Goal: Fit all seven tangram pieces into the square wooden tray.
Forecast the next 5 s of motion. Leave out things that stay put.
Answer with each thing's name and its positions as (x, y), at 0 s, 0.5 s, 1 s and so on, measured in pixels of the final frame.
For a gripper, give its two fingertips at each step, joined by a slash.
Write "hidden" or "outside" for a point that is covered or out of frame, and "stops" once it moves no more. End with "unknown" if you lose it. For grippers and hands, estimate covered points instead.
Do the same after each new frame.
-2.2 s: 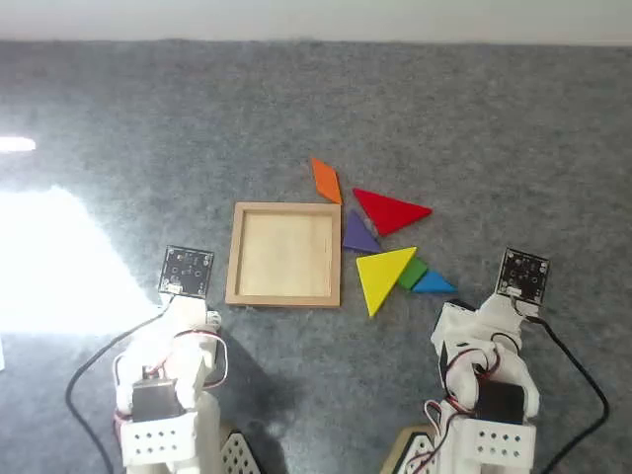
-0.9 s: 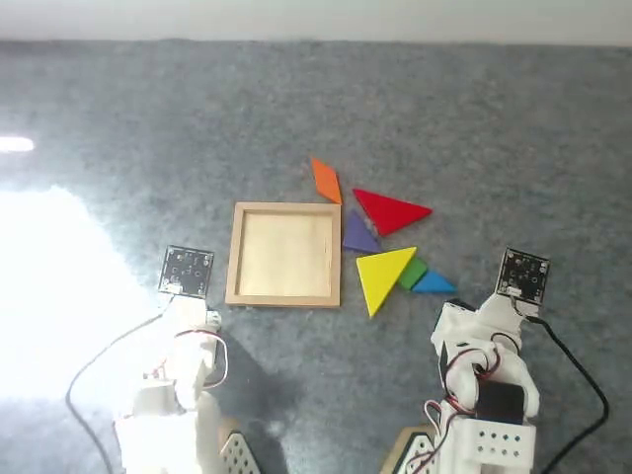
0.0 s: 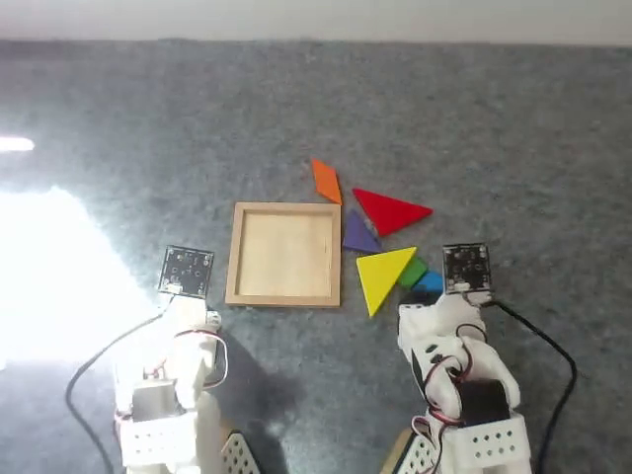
large yellow triangle: (381, 276) (381, 276) (379, 274) (377, 272) (376, 272) hidden (376, 269) (375, 270) (372, 268) (365, 263) (358, 259)
green square: (411, 273) hidden hidden hidden hidden hidden hidden hidden (417, 276) (428, 276) (438, 276)
purple triangle: (359, 236) (359, 236) (359, 236) (358, 235) (357, 235) (356, 233) (355, 233) (355, 233) (355, 231) (353, 227) (351, 222)
right gripper: (410, 290)/(420, 289) (413, 235)/(423, 234) (398, 246)/(412, 247) (384, 258)/(401, 259) (375, 269)/(395, 270) (374, 280)/(396, 280) (374, 288)/(399, 287) (366, 289)/(395, 290) (354, 284)/(393, 288) (357, 279)/(405, 286) (359, 275)/(417, 283)

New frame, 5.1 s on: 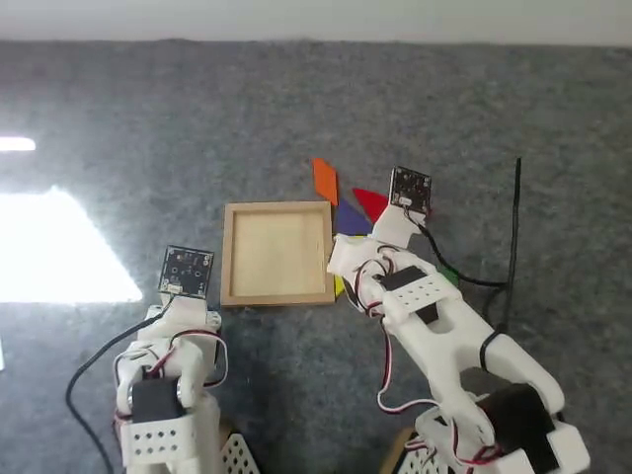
large yellow triangle: (357, 258) (355, 257) (354, 256) (354, 256) (352, 255) (365, 253) hidden hidden (382, 244) stops
large red triangle: (389, 210) (389, 209) (388, 208) (388, 208) (388, 208) (388, 208) (388, 208) (388, 208) (400, 196) hidden (406, 193)
right gripper: (359, 274)/(420, 282) (363, 266)/(417, 282) (364, 260)/(414, 277) (359, 259)/(410, 257) (337, 268)/(388, 258) (354, 265)/(401, 256) (368, 267)/(398, 240) (386, 270)/(394, 226) (392, 262)/(395, 214) (404, 257)/(406, 213) (395, 258)/(397, 219)

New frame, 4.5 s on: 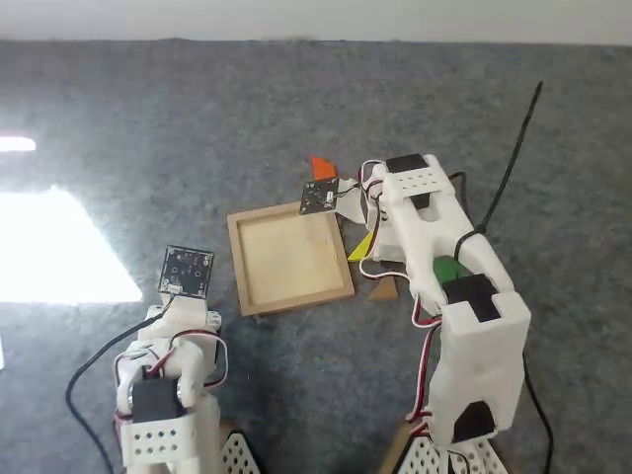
large yellow triangle: (384, 243) (382, 243) (388, 243) (394, 244) (379, 237) (334, 219) (314, 236) (293, 253) (289, 257) stops
green square: (451, 271) (441, 274) (441, 275) stops
right gripper: (404, 257)/(406, 213) (395, 258)/(397, 219) (398, 256)/(400, 222) (402, 254)/(402, 225) (387, 246)/(387, 220) (344, 229)/(346, 201) (344, 210)/(357, 187) (344, 191)/(369, 172) (351, 218)/(374, 202) (359, 256)/(377, 243) (360, 286)/(373, 275)

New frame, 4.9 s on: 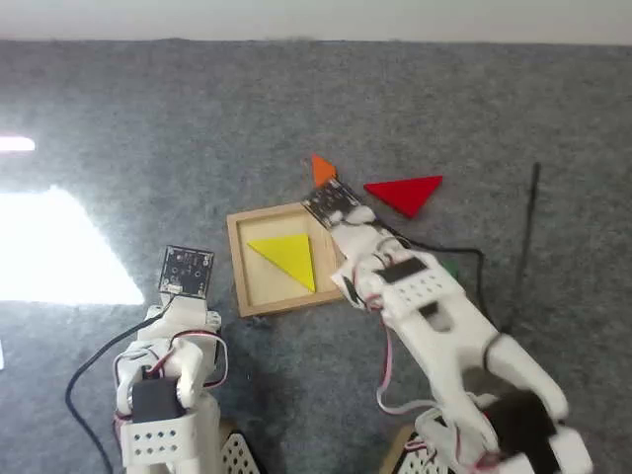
square wooden tray: (289, 257) (286, 257) (283, 258) (283, 258) (276, 260) (271, 266) (286, 272) (300, 278) (302, 280) (295, 282) (285, 286)
large yellow triangle: (289, 257) (281, 256) (274, 256) hidden (265, 259) (261, 266) (278, 274) (294, 281) (296, 283) (287, 285) (274, 289)
right gripper: (366, 286)/(380, 276) (334, 284)/(346, 273) (301, 281)/(311, 271) (293, 289)/(302, 277) (304, 284)/(314, 273) (304, 286)/(314, 277) (329, 289)/(340, 281) (354, 292)/(366, 285) (344, 299)/(355, 292) (323, 306)/(334, 297) (303, 310)/(312, 301)

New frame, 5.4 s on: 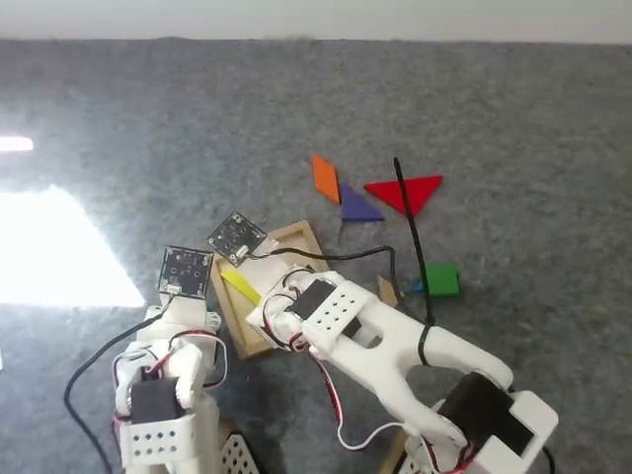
large yellow triangle: (264, 291) (264, 291) (264, 291) (264, 291) (264, 291) (264, 291) hidden (240, 295) stops
left gripper: (188, 321)/(199, 322) (186, 321)/(198, 322) (182, 319)/(194, 320) (159, 310)/(172, 311) (190, 270)/(206, 273) (236, 272)/(257, 284) (248, 295)/(276, 314) (230, 300)/(258, 322) (191, 288)/(219, 304) (173, 280)/(210, 285) (174, 284)/(216, 286)
right gripper: (286, 314)/(295, 303) (340, 303)/(351, 294) (419, 294)/(442, 285) (452, 289)/(489, 274) (437, 292)/(470, 273) (431, 293)/(464, 274) (431, 293)/(463, 274) (431, 293)/(463, 274) (435, 293)/(470, 274) (440, 273)/(492, 251) (435, 245)/(479, 215)

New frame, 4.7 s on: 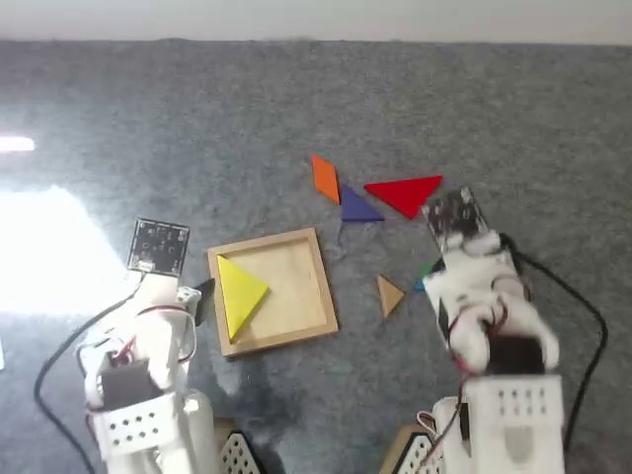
large red triangle: (406, 194) (406, 193) (406, 192) (407, 212) (409, 232) (415, 234) hidden hidden hidden hidden hidden
left gripper: (172, 280)/(214, 281) (175, 286)/(217, 289) (178, 291)/(220, 296) stops
right gripper: (440, 260)/(504, 236) (432, 236)/(462, 201) (423, 211)/(421, 167) (424, 220)/(417, 180) (426, 228)/(414, 194) (413, 259)/(397, 216) (407, 270)/(428, 231) (403, 261)/(422, 224) (399, 255)/(418, 219) (398, 251)/(415, 219) (401, 255)/(417, 226)

